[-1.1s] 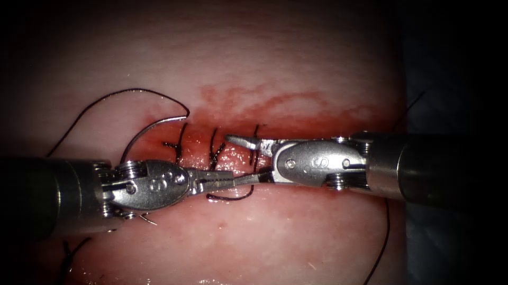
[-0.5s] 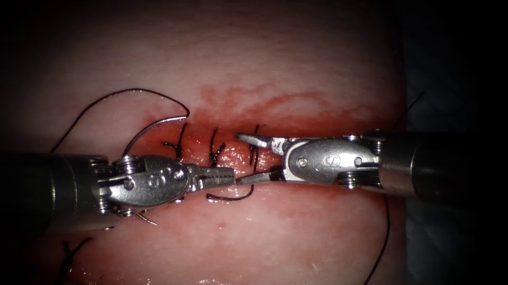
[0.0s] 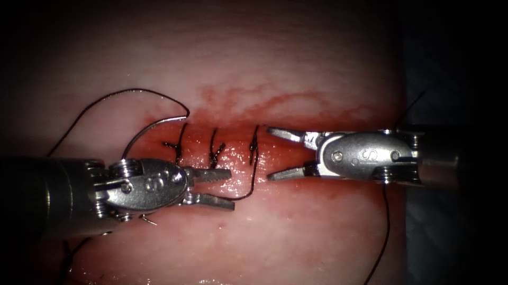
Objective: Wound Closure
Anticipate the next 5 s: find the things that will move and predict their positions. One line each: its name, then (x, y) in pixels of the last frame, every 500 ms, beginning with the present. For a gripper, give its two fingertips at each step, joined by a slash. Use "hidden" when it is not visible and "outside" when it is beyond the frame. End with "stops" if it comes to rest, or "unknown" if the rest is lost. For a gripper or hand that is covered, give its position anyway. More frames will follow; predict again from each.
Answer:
short black suture piece: (245, 188) (245, 188) (245, 188) (245, 190) (246, 184) (248, 178) (247, 169) (245, 168) (243, 172) (245, 176) (248, 180)
left gripper: (231, 173)/(235, 206) (227, 157)/(229, 211) (225, 172)/(217, 235) (232, 181)/(224, 235) (231, 179)/(226, 211) (230, 177)/(228, 186) (233, 170)/(231, 174) (240, 170)/(239, 175) (242, 177)/(240, 182) (246, 181)/(244, 187) (250, 185)/(248, 191)
right gripper: (267, 129)/(268, 177) (275, 129)/(275, 177) (275, 130)/(275, 178) (275, 131)/(275, 179) (273, 134)/(274, 181) (272, 137)/(274, 184) (260, 141)/(263, 184) (246, 135)/(248, 179) (235, 133)/(238, 178) (225, 134)/(229, 177) (214, 135)/(220, 176)

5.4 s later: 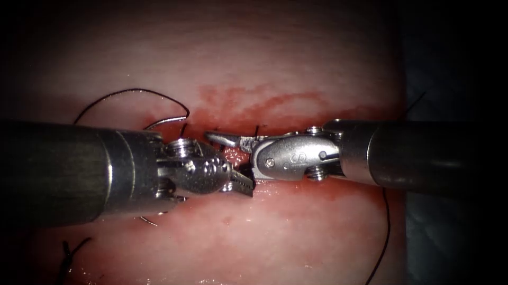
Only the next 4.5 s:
short black suture piece: (250, 183) (252, 186) (245, 192) (248, 229) (244, 260) (241, 269) stops
left gripper: (253, 188)/(252, 195) (253, 194)/(252, 200) (233, 201)/(233, 207) (237, 237)/(237, 244) (231, 269)/(230, 276) (217, 272)/(215, 284) (179, 242)/(178, 276) (162, 179)/(166, 233) (171, 117)/(176, 186) (161, 134)/(164, 199)
right gripper: (205, 135)/(213, 176) (199, 154)/(209, 182) (225, 123)/(225, 169) (300, 82)/(298, 130) (317, 73)/(314, 121) (317, 73)/(314, 121) (317, 75)/(314, 122) (317, 76)/(315, 124) (322, 82)/(319, 133) (326, 104)/(325, 157)

